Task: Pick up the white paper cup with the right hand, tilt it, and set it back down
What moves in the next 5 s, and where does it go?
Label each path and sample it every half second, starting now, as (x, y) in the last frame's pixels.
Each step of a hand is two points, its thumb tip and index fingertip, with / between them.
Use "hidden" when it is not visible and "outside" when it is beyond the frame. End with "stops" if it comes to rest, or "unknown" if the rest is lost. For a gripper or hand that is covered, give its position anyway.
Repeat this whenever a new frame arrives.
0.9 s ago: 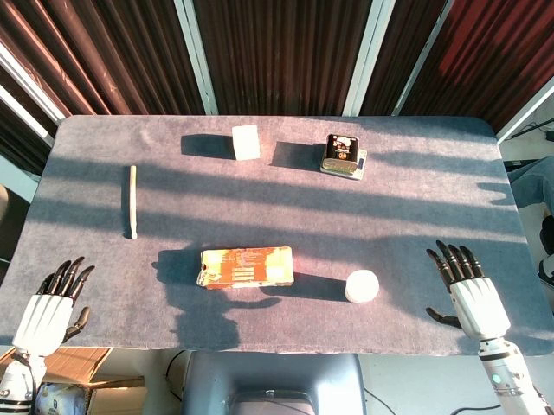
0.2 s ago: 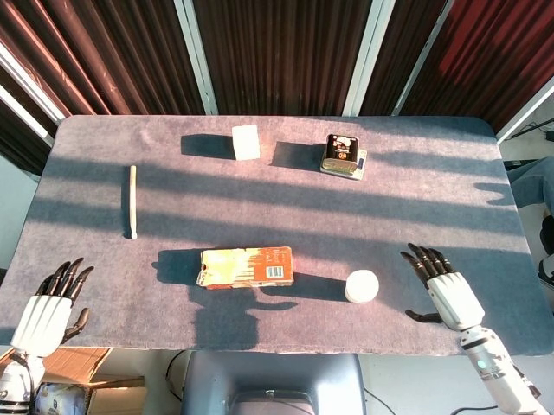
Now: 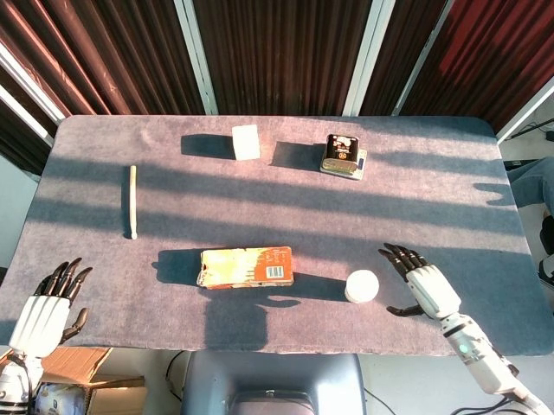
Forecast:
white paper cup: (361, 286) (361, 286) (364, 284) (378, 277) (378, 269) (365, 260) (366, 261) (366, 258) (375, 252) (382, 251) (377, 258)
right robot hand: (387, 308)/(378, 250) (358, 306)/(347, 265) (357, 298)/(354, 270) (373, 290)/(366, 262) (382, 287)/(366, 251) (383, 286)/(360, 237) (383, 278)/(365, 238) (382, 269)/(367, 237) (392, 259)/(374, 233) (398, 253)/(373, 230) (397, 258)/(363, 225)

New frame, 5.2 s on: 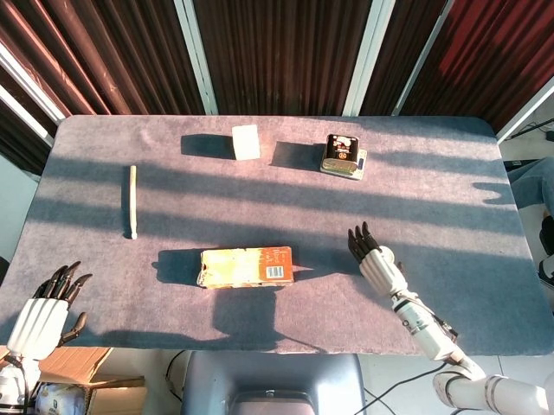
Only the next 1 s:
right robot hand: (400, 263)/(364, 222) (388, 271)/(366, 232) (445, 279)/(448, 225)

